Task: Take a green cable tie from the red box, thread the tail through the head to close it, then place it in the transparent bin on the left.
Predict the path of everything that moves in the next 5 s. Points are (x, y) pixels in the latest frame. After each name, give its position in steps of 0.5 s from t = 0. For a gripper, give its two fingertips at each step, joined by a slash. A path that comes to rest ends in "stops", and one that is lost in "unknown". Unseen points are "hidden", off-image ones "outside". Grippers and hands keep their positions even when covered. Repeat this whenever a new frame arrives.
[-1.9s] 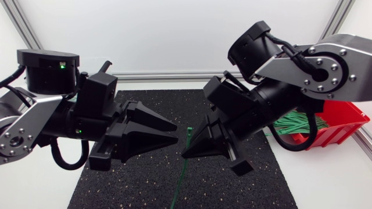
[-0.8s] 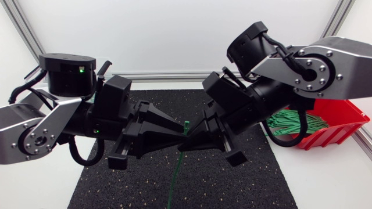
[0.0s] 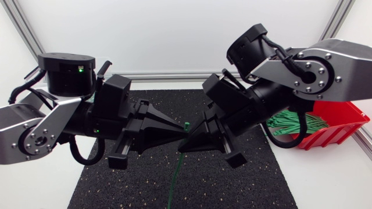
green cable tie: (173, 185) (173, 185) (172, 172) (172, 156) (172, 150) (172, 148) (168, 146) (159, 144) (154, 143) stops
robot's left gripper: (188, 134)/(188, 138) (190, 137)/(190, 138) (185, 129)/(185, 129) (176, 100)/(176, 100) (175, 98)/(175, 98) (174, 97)/(174, 97) (168, 91)/(168, 91) (157, 83)/(157, 83) (153, 84)/(153, 84) stops
robot's right gripper: (176, 152)/(176, 152) (177, 152)/(177, 152) (176, 154)/(176, 148) (200, 156)/(202, 128) (212, 171)/(212, 139) (207, 170)/(207, 132) (206, 162)/(199, 126) (191, 153)/(180, 133) (172, 169)/(159, 156) (156, 191)/(144, 186) (153, 195)/(148, 193)

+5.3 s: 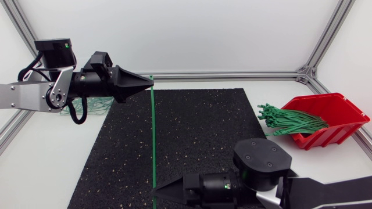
green cable tie: (154, 143) (154, 143) (155, 146) (156, 152) (157, 158) (162, 166) (166, 172) (164, 166) (172, 152) (178, 138) (181, 130)
robot's left gripper: (154, 85)/(154, 85) (154, 85)/(154, 85) (154, 86)/(154, 86) (154, 93)/(154, 93) (154, 98)/(154, 98) (156, 103)/(156, 103) (155, 105)/(155, 105) (151, 99)/(151, 99) (156, 100)/(156, 100) (177, 97)/(177, 97) (169, 84)/(169, 84)
robot's right gripper: (153, 193)/(150, 192) (153, 193)/(152, 192) (154, 191)/(154, 191) (158, 188)/(158, 188) (155, 206)/(155, 206) outside outside (161, 189)/(161, 189) (164, 152)/(164, 152) (165, 121)/(165, 121) (167, 115)/(167, 115)

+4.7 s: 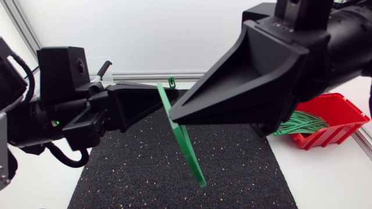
green cable tie: (181, 134) (181, 128) (185, 135) (184, 134) (184, 134) (181, 133) (178, 132) (175, 130) (172, 127) (168, 124) (168, 124)
robot's left gripper: (179, 95)/(179, 95) (162, 80)/(162, 80) (178, 92)/(178, 92) (176, 102)/(176, 102) (171, 92)/(171, 92) (172, 89)/(172, 89) (172, 89)/(172, 89) (166, 84)/(166, 84) (164, 84)/(164, 84) (164, 84)/(164, 84) (169, 92)/(169, 92)
robot's right gripper: (165, 119)/(165, 119) (166, 110)/(166, 110) (161, 107)/(161, 107) (162, 97)/(162, 97) (166, 96)/(166, 96) (156, 103)/(156, 103) (151, 93)/(151, 93) (150, 91)/(150, 91) (146, 89)/(146, 89) (147, 83)/(147, 83) (147, 63)/(147, 63)

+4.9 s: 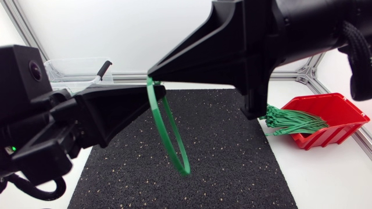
green cable tie: (167, 125) (172, 123) (175, 124) (190, 131) (189, 132) (185, 135) (185, 142) (185, 151) (185, 155) (185, 154) (188, 156)
robot's left gripper: (167, 92)/(167, 92) (168, 90)/(168, 90) (172, 95)/(172, 95) (178, 102)/(178, 102) (173, 94)/(173, 94) (177, 119)/(177, 119) (179, 121)/(179, 121) (180, 135)/(180, 136) (181, 138)/(181, 138) (181, 137)/(181, 137) (187, 146)/(187, 146)
robot's right gripper: (145, 74)/(145, 74) (155, 84)/(155, 84) (156, 82)/(156, 83) (160, 90)/(164, 98) (173, 75)/(183, 97) (166, 78)/(176, 100) (159, 95)/(167, 108) (165, 113)/(171, 121) (170, 127)/(174, 132) (169, 124)/(170, 125) (165, 121)/(165, 121)

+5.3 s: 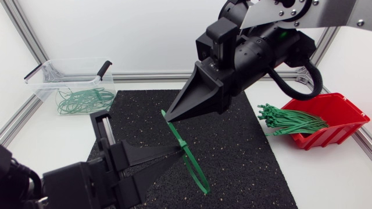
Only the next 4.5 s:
green cable tie: (189, 157) (154, 130) (124, 110) (99, 98) (81, 92) (83, 98) stops
robot's left gripper: (189, 152)/(190, 152) (155, 121)/(155, 121) (88, 70)/(88, 70) (52, 34)/(52, 34) (61, 69)/(77, 70) (29, 53)/(62, 55) (29, 84)/(65, 86) (31, 111)/(67, 110) (37, 124)/(71, 124) (42, 130)/(75, 131)
robot's right gripper: (162, 120)/(162, 120) (186, 144)/(199, 140) (215, 120)/(237, 109) (237, 119)/(261, 106) (251, 132)/(276, 117) (283, 111)/(313, 100) (305, 118)/(343, 110) (302, 120)/(339, 116) (293, 125)/(327, 123) (291, 127)/(324, 126)

